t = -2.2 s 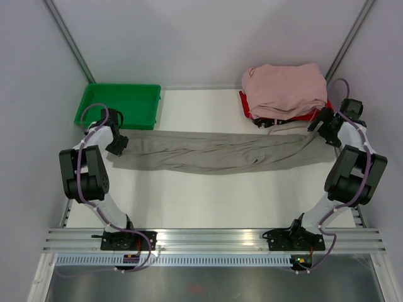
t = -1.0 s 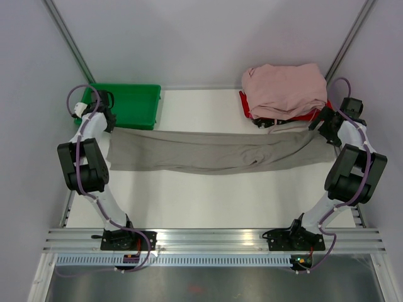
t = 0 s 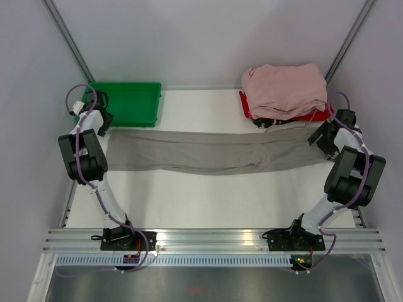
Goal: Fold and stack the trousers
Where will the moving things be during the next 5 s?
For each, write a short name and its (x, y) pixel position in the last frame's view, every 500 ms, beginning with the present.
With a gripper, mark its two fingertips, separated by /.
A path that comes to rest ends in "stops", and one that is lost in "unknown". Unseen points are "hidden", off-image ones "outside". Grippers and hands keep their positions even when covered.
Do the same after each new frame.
grey trousers: (219, 151) (219, 151) (219, 152) (221, 152) (224, 152) (218, 154) (210, 155) (208, 155) (210, 155) (220, 154) (232, 155)
robot's left gripper: (103, 133)/(108, 123) (98, 145)/(107, 133) (112, 171)/(119, 158) (116, 172)/(121, 159) (117, 162)/(117, 162) (109, 164)/(109, 164) (90, 149)/(90, 149) (91, 154)/(91, 154) (101, 145)/(101, 145) (127, 123)/(127, 123) (179, 134)/(179, 134)
robot's right gripper: (312, 145)/(328, 158) (314, 155)/(329, 167) (321, 165)/(329, 172) (324, 169)/(331, 175) (317, 142)/(333, 156) (270, 118)/(287, 124) (209, 124)/(225, 121) (186, 129)/(199, 126) (170, 168)/(173, 165) (184, 136)/(194, 134) (224, 114)/(236, 117)

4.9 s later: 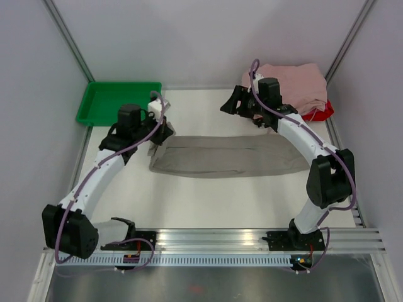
grey trousers: (232, 155) (235, 156) (238, 156) stops
robot's left gripper: (173, 132)/(173, 132) (203, 156)/(203, 156) (218, 157)/(218, 157) (215, 161)/(226, 167) (160, 160)/(173, 155) (161, 169)/(165, 166) (162, 168)/(166, 165) (163, 168)/(166, 166) (166, 167)/(166, 167) stops
robot's right gripper: (222, 109)/(234, 112) (240, 117)/(252, 122) (242, 121)/(255, 126) (239, 126)/(251, 130) (196, 136)/(207, 134) (177, 155)/(189, 150) (184, 150)/(189, 148) (186, 152)/(186, 152) (210, 127)/(210, 127) (227, 128)/(227, 128) (227, 127)/(239, 126)

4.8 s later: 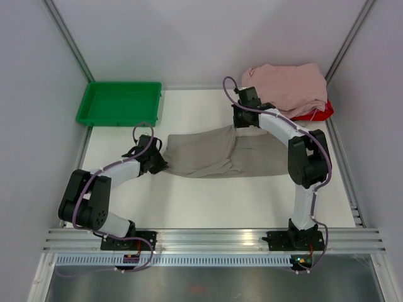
grey trousers: (241, 154) (240, 155) (239, 155) (239, 155) (239, 155) (239, 156) (239, 156) (239, 156) (239, 156) (230, 157) (216, 158)
robot's left gripper: (166, 166)/(166, 166) (159, 161)/(169, 156) (165, 136)/(178, 131) (165, 142)/(178, 138) (169, 140)/(175, 138) (169, 139)/(174, 138) (162, 132)/(177, 128) (156, 158)/(171, 154) (163, 152)/(175, 149) (167, 154)/(167, 154) (137, 150)/(137, 150)
robot's right gripper: (235, 126)/(235, 126) (223, 129)/(237, 128) (221, 165)/(232, 164) (222, 162)/(231, 163) (228, 163)/(228, 163) (237, 171)/(237, 171) (228, 163)/(240, 162) (245, 142)/(258, 144) (276, 141)/(289, 147) (282, 150)/(296, 156) (262, 156)/(276, 160)

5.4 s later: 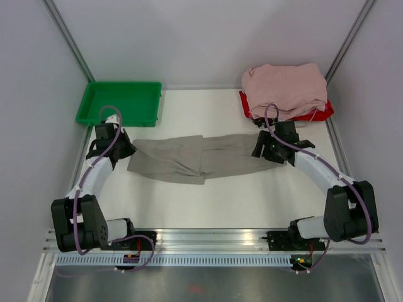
grey trousers: (207, 159) (215, 154) (231, 153) (241, 154) stops
robot's left gripper: (135, 148)/(135, 148) (161, 119)/(161, 119) (224, 117)/(224, 117) (255, 129)/(255, 129) (268, 138)/(268, 138) (266, 145)/(285, 142) (205, 129)/(224, 123) (193, 144)/(209, 139) (199, 148)/(214, 143) (201, 147)/(215, 142) (203, 145)/(217, 140)
robot's right gripper: (252, 155)/(267, 158) (267, 126)/(282, 134) (282, 128)/(298, 139) (286, 126)/(301, 139) (286, 125)/(300, 138) (287, 125)/(302, 138) (269, 128)/(284, 138) (251, 148)/(267, 150) (253, 155)/(267, 153) (263, 158)/(263, 158) (280, 161)/(280, 161)

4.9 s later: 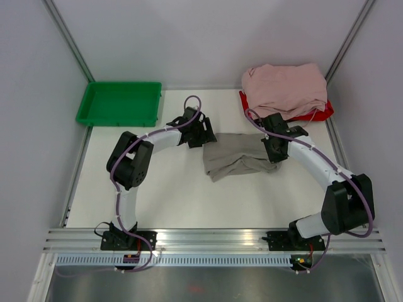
grey trousers: (241, 155) (245, 158) (246, 158) (246, 158) (246, 158) (246, 158) (244, 158) (242, 158) (245, 140) (261, 109) (280, 80)
robot's left gripper: (203, 145)/(216, 141) (204, 143)/(217, 139) (204, 147)/(217, 142) (204, 155)/(217, 151) (206, 154)/(218, 149) (206, 153)/(218, 149) (208, 153)/(216, 151) (209, 151)/(209, 151) (208, 132)/(208, 132) (217, 92)/(217, 92) (248, 72)/(248, 72)
robot's right gripper: (276, 161)/(276, 161) (278, 166)/(294, 160) (270, 144)/(291, 144) (260, 152)/(278, 155) (268, 133)/(286, 136) (272, 151)/(290, 155) (271, 151)/(276, 152) (270, 154)/(270, 154) (276, 132)/(276, 132) (290, 72)/(290, 72) (312, 71)/(312, 71)

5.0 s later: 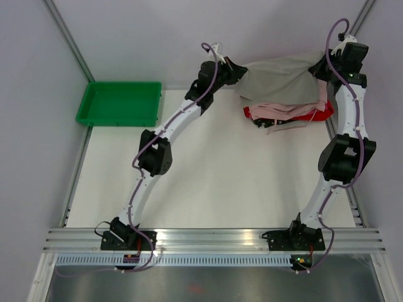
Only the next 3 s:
grey trousers: (280, 80) (289, 81) (286, 84) stops
robot's left gripper: (247, 69)/(247, 69) (249, 76)/(249, 76) (238, 80)/(250, 74) (202, 51)/(220, 46) (157, 117)/(176, 114) (138, 128)/(158, 125) (138, 133)/(158, 131)
robot's right gripper: (312, 70)/(312, 70) (324, 70)/(324, 70) (312, 71)/(328, 76) (315, 43)/(335, 45) (293, 91)/(314, 93) (279, 111)/(301, 108) (277, 119)/(300, 115)

